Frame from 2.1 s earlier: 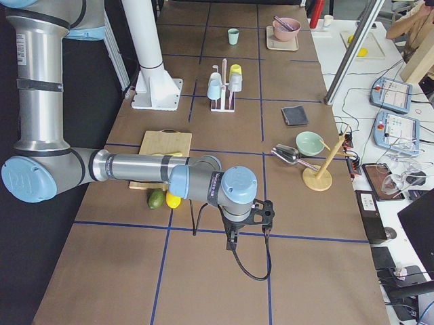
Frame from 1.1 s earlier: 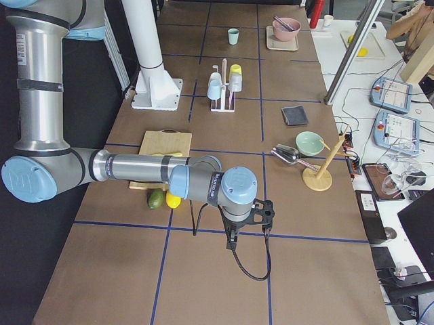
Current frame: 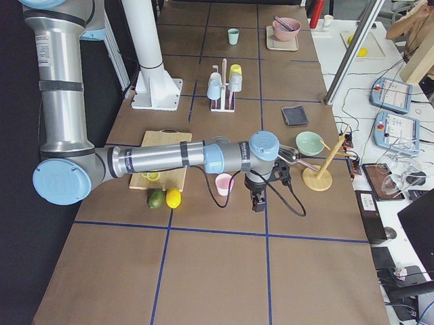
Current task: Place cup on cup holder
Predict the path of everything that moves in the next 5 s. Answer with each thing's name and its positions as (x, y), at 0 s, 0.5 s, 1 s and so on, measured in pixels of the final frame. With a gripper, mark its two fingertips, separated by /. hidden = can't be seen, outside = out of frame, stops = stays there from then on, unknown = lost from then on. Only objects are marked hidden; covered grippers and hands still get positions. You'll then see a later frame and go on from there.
robot's left gripper: outside outside/(254, 2) (258, 13)/(254, 19) (254, 26)/(249, 32) (247, 34)/(243, 40) (242, 32)/(238, 39) (239, 33)/(235, 40) (237, 36)/(233, 42) (233, 35)/(230, 41) (231, 34)/(227, 41) (229, 37)/(227, 42)
robot's right gripper: (249, 188)/(255, 210) (251, 166)/(260, 182) (247, 162)/(259, 175) (244, 166)/(257, 178) (235, 168)/(249, 180) (225, 171)/(239, 182) (223, 174)/(237, 185) (218, 176)/(233, 186) (216, 179)/(231, 188) (212, 182)/(227, 191) (209, 183)/(225, 192)

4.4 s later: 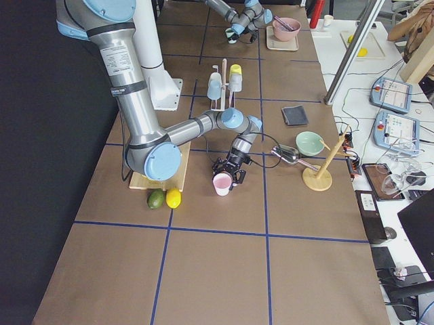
pink cup: (222, 184) (221, 184) (219, 183) (221, 176) (226, 162) (232, 140) (239, 117) (245, 93) (243, 77) (239, 72) (238, 71)
mint green cup: (232, 36) (233, 34) (235, 33) (242, 32) (256, 33) (257, 35) (254, 38) (251, 40) (237, 40) (226, 43) (220, 50)
robot's left gripper: (231, 34)/(228, 41) (229, 37)/(227, 42) (231, 36)/(228, 40) (239, 32)/(236, 35) (255, 34)/(249, 36) (265, 42)/(256, 44) (267, 47)/(258, 50) (263, 43)/(253, 47) (242, 41)/(231, 44) (230, 44)/(220, 47) (226, 52)/(216, 55)
robot's right gripper: (213, 181)/(229, 190) (210, 183)/(225, 191) (209, 184)/(224, 193) (212, 185)/(224, 192) (218, 169)/(229, 175) (235, 142)/(246, 148) (248, 110)/(259, 116) (246, 87)/(257, 94) (236, 74)/(248, 79) (232, 68)/(244, 72) (233, 69)/(244, 73)

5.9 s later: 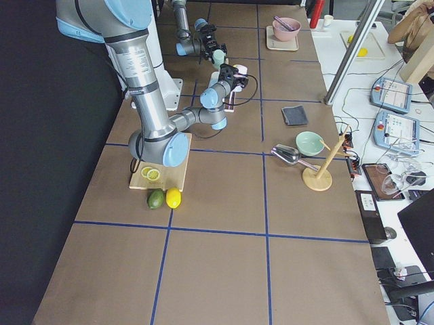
pink cup: (240, 74) (239, 74) (237, 80) (236, 90) stops
mint green cup: (218, 60) (218, 61) (217, 64) (216, 69) hidden hidden (216, 70) stops
robot's left gripper: (224, 61)/(214, 64) (224, 62)/(214, 65) (225, 61)/(212, 65) (225, 59)/(211, 63) (235, 47)/(220, 53) (243, 44)/(229, 51) (259, 40)/(247, 49) (272, 38)/(260, 47) (272, 30)/(262, 38) (263, 19)/(254, 28) (258, 13)/(253, 20)
robot's right gripper: (236, 72)/(247, 76) (234, 72)/(244, 77) (232, 73)/(245, 78) (232, 71)/(246, 77) (234, 65)/(247, 74) (239, 74)/(250, 85) (250, 122)/(259, 137) (248, 161)/(244, 181) (231, 191)/(222, 213) (225, 203)/(218, 226) (222, 206)/(219, 228)

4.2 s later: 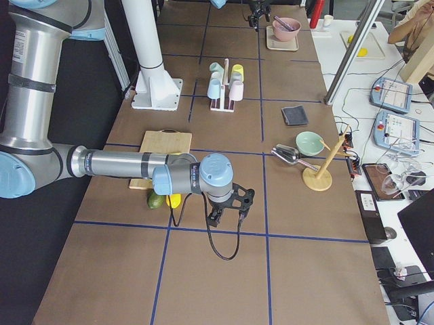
robot's left gripper: (268, 24)/(258, 33) (260, 16)/(253, 23) (256, 12)/(252, 18) (248, 6)/(246, 13) outside/(241, 5) outside/(239, 3) outside/(237, 0) outside/(236, 0) outside stops
robot's right gripper: (227, 198)/(218, 220) (223, 206)/(219, 229) (222, 204)/(219, 228) (218, 208)/(216, 233) (231, 207)/(231, 231) (240, 203)/(241, 228) (240, 204)/(240, 229) stops

